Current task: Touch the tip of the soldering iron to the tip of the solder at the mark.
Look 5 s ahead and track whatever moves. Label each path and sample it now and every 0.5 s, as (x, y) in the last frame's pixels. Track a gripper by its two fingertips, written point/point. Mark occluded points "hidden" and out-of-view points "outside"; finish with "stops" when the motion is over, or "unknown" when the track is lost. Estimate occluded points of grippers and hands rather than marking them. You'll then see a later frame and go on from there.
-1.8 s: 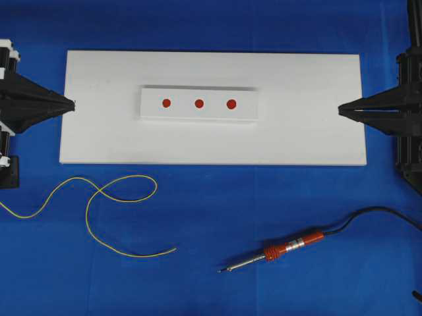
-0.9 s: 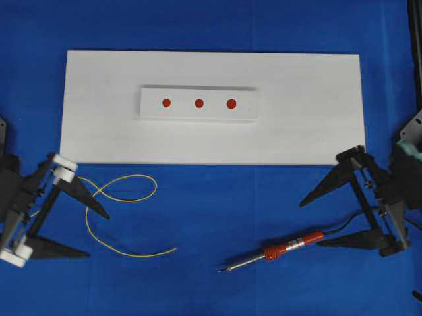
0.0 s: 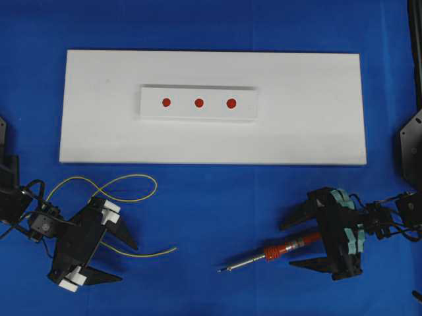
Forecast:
red-handled soldering iron: (278, 250) (278, 247) (276, 248) (279, 248) (271, 201) (262, 148) (254, 106) (252, 99) (252, 98) (244, 99) (226, 101)
yellow solder wire: (96, 207) (98, 207) (98, 207) (95, 204) (90, 184) (87, 161) (88, 146) stops
robot's left gripper: (135, 248)/(116, 283) (129, 251)/(127, 255) (134, 250)/(132, 255) (119, 245)/(117, 250) (113, 219)/(112, 224) (126, 147)/(127, 152) (124, 111)/(125, 116) (130, 115)/(131, 119) (138, 123)/(139, 128) (137, 127)/(138, 131) (136, 128)/(137, 132)
robot's right gripper: (293, 265)/(285, 226) (292, 246)/(290, 240) (290, 248)/(289, 242) (296, 249)/(294, 243) (289, 218)/(288, 212) (275, 144)/(276, 138) (266, 106)/(267, 101) (265, 105)/(266, 100) (265, 104)/(266, 98) (251, 102)/(252, 97) (235, 106)/(236, 100)

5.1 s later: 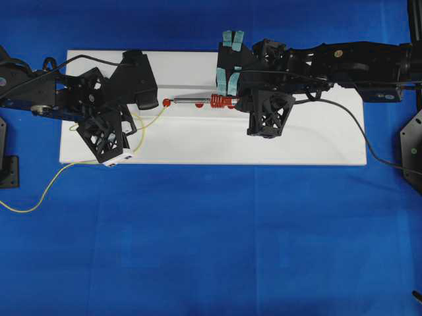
red-handled soldering iron: (223, 101) (222, 102) (222, 102) (222, 102) (222, 102) (222, 102) (230, 96) (243, 96) (256, 97) (265, 98) (260, 101)
yellow solder wire: (90, 147) (90, 147) (90, 147) (90, 147) (90, 147) (85, 145) (83, 145) (90, 146) (96, 146) (101, 147) (101, 147)
robot's left gripper: (136, 128)/(137, 132) (136, 125)/(137, 129) (136, 126)/(137, 130) (136, 125)/(137, 129) (136, 125)/(137, 129) (117, 120)/(118, 124) (110, 121)/(111, 125) (112, 121)/(113, 125) (158, 118)/(159, 122) (178, 123)/(180, 126) (175, 123)/(177, 127)
robot's right gripper: (235, 106)/(236, 100) (235, 107)/(236, 101) (235, 107)/(236, 102) (235, 107)/(236, 102) (235, 107)/(236, 102) (235, 108)/(236, 102) (244, 102)/(245, 96) (276, 104)/(277, 99) (277, 102)/(279, 96) (281, 104)/(282, 99) (277, 108)/(278, 102)

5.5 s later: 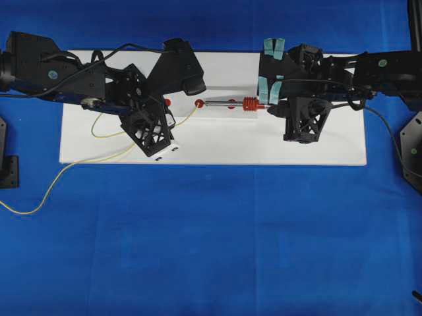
red-handled soldering iron: (256, 104) (256, 104) (256, 103) (256, 103) (256, 103) (256, 103) (256, 103) (268, 101) (295, 96) (308, 92) (313, 90)
yellow solder wire: (101, 147) (100, 147) (100, 147) (100, 147) (100, 147) (100, 147) (94, 145) (90, 143) (90, 143) (101, 143) (110, 145)
robot's left gripper: (174, 123)/(175, 127) (172, 127)/(174, 131) (172, 126)/(174, 130) (172, 126)/(174, 130) (172, 126)/(174, 130) (172, 125)/(174, 129) (150, 116)/(152, 120) (135, 109)/(136, 113) (135, 109)/(136, 113) (162, 111)/(164, 115) (208, 122)/(210, 126)
robot's right gripper: (269, 110)/(270, 105) (269, 109)/(270, 104) (269, 109)/(270, 104) (269, 109)/(270, 104) (269, 109)/(270, 104) (269, 109)/(270, 104) (269, 109)/(270, 104) (268, 108)/(269, 103) (308, 103)/(309, 97) (327, 97)/(328, 91) (328, 97)/(329, 91)

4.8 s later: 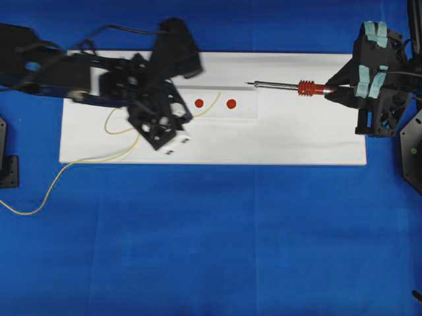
red-handled soldering iron: (313, 89) (313, 91) (307, 95) (296, 102) (292, 105) stops
robot's left gripper: (197, 116)/(198, 119) (210, 127)/(212, 131) stops
robot's right gripper: (328, 96)/(329, 91) (328, 97)/(329, 91) (322, 102)/(323, 97) (309, 108)/(310, 102) (306, 111)/(307, 106) stops

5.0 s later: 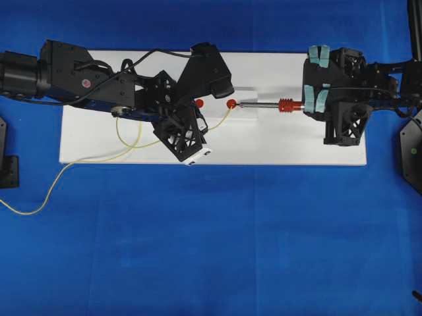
red-handled soldering iron: (291, 105) (291, 105) (312, 97) (328, 98) (321, 149) (315, 199) (297, 231) (286, 238) stops
yellow solder wire: (114, 148) (108, 149) (105, 151) (104, 157) (105, 184) (107, 212) (105, 219) (105, 220) (103, 219) stops
robot's left gripper: (208, 128)/(210, 131) (189, 128)/(191, 132) (179, 129)/(181, 133) (175, 136)/(176, 140) (171, 182)/(171, 186) (160, 254)/(159, 259) (160, 271)/(160, 276) (158, 269)/(158, 275) (145, 244)/(143, 279) (143, 241)/(137, 279) (149, 202)/(138, 243)
robot's right gripper: (306, 112)/(307, 106) (306, 111)/(307, 106) (308, 109)/(309, 104) (348, 99)/(349, 93) (344, 138)/(344, 132) (336, 209)/(334, 203) (311, 234)/(309, 228) (299, 239)/(297, 233) (303, 257)/(292, 217) (322, 254)/(305, 208) (355, 204)/(339, 150)

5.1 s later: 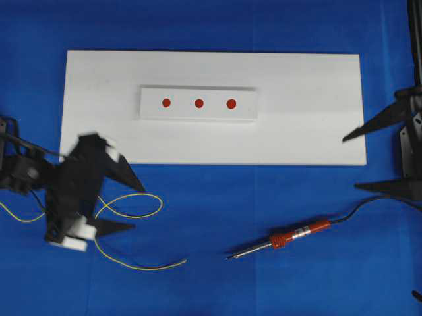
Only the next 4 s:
robot's left gripper: (144, 192)/(132, 233) (102, 158)/(90, 198) (76, 147)/(64, 186) stops
robot's right gripper: (359, 193)/(345, 139) (356, 163)/(351, 113) (351, 167)/(346, 118) stops

